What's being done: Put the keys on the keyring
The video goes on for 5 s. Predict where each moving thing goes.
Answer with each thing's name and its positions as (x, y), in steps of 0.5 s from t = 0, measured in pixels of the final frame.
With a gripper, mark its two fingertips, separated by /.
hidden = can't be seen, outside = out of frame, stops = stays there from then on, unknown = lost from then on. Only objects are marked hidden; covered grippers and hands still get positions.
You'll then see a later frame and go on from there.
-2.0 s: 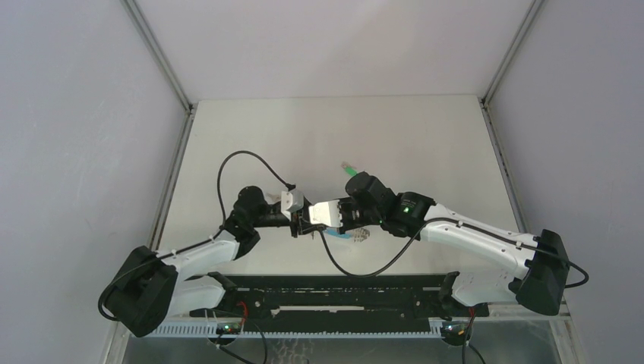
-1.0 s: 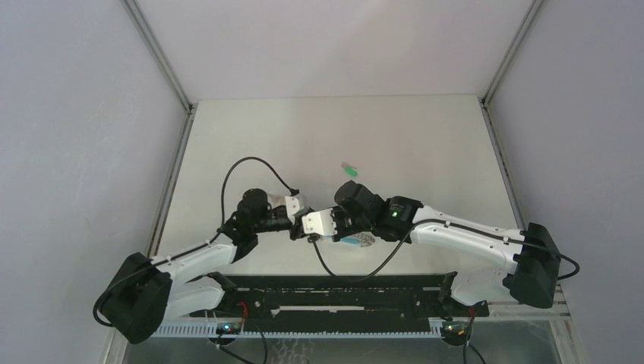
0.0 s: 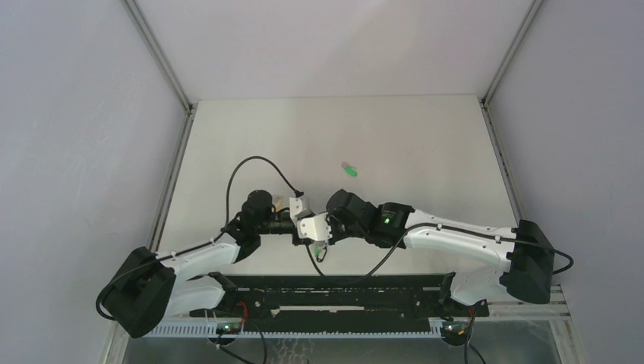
large metal keyring with blue handle and tagged keys: (324, 230) (323, 232) hidden hidden hidden hidden hidden (326, 234) (329, 229) (330, 225) (334, 220)
robot's left gripper: (329, 226)/(330, 234) (325, 222)/(326, 231) (325, 223)/(326, 232) (327, 222)/(327, 231) (331, 219)/(331, 228) (334, 225)/(333, 231) (335, 228)/(335, 228) (332, 222)/(332, 222) (328, 219)/(328, 219) (327, 217)/(327, 217) (324, 211)/(326, 216)
robot's right gripper: (334, 217)/(334, 216) (337, 221)/(337, 220) (337, 222)/(337, 221) (337, 222)/(337, 222) (336, 224)/(336, 223) (336, 223)/(336, 223) (339, 222)/(339, 222) (347, 220)/(347, 220) (346, 223)/(346, 222) (345, 222)/(345, 221) (348, 216)/(348, 215)

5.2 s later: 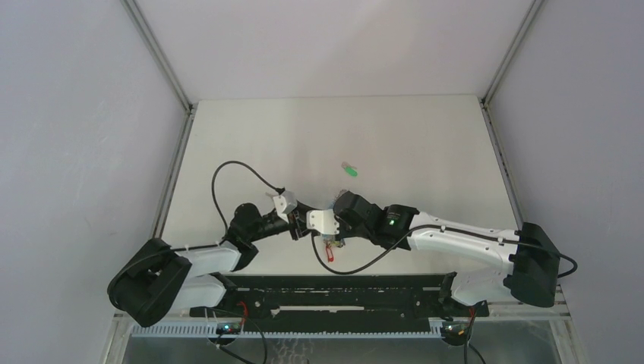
robot's left gripper: (324, 212)/(327, 219) (326, 203)/(329, 210) (330, 211)/(332, 218) (333, 215)/(335, 223) (337, 218)/(338, 226) (334, 219)/(334, 226) (339, 216)/(339, 224) (341, 219)/(340, 225) (341, 224)/(340, 225) (339, 218)/(339, 218) (334, 215)/(334, 215)

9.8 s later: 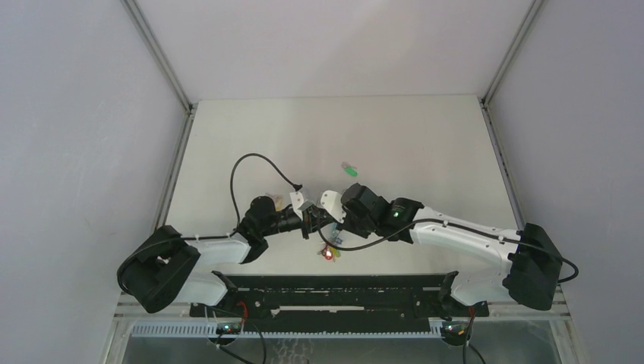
large metal keyring with blue handle and tagged keys: (335, 223) (330, 220) (342, 213) (345, 219) (336, 223) (335, 226) (342, 230) (345, 229) (348, 231) (345, 228) (333, 226)
robot's left gripper: (336, 217)/(336, 217) (335, 216)/(335, 216) (335, 213)/(335, 213) (333, 209)/(336, 217) (336, 207)/(338, 220) (340, 213)/(340, 225) (344, 216)/(343, 226) stops
robot's right gripper: (352, 223)/(353, 222) (352, 227)/(352, 226) (358, 213)/(359, 213) (353, 208)/(353, 208) (348, 216)/(348, 215) stops

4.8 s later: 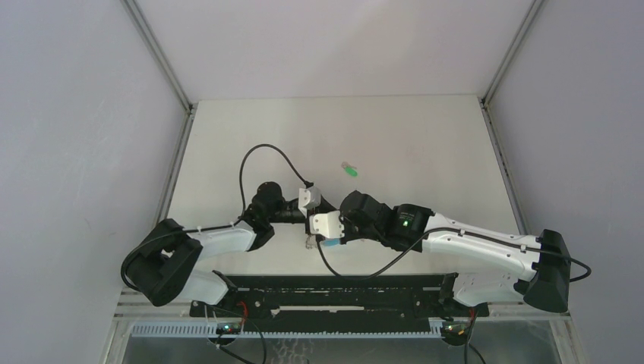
large metal keyring with blue handle and tagged keys: (332, 227) (334, 225) (343, 226) (342, 227) (341, 227) (347, 231) (346, 231) (340, 224) (344, 222) (339, 221) (339, 219)
robot's left gripper: (345, 216)/(345, 225) (345, 216)/(345, 222) (345, 217)/(345, 217) (346, 218)/(347, 221) (347, 220)/(348, 225) (348, 223)/(348, 227) (346, 222)/(346, 222) (336, 214)/(336, 214) (332, 210)/(332, 210) (331, 208)/(331, 208) (328, 202)/(330, 204)

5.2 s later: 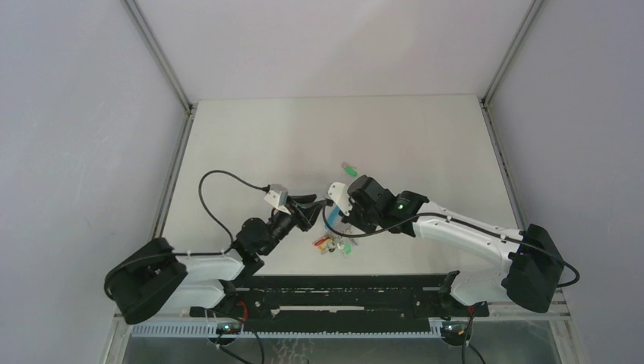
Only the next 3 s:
large metal keyring with blue handle and tagged keys: (342, 218) (356, 218) (367, 216) (372, 215) stops
robot's left gripper: (316, 194)/(324, 199) (262, 187)/(284, 189) (253, 202)/(278, 200) (240, 196)/(266, 192) (209, 196)/(237, 192) (192, 188)/(225, 186) (196, 187)/(229, 186)
robot's right gripper: (357, 221)/(357, 221) (378, 229)/(378, 229) (393, 225)/(394, 225) (390, 217)/(417, 219) (417, 201)/(445, 203) (441, 196)/(475, 198) (448, 196)/(484, 199)

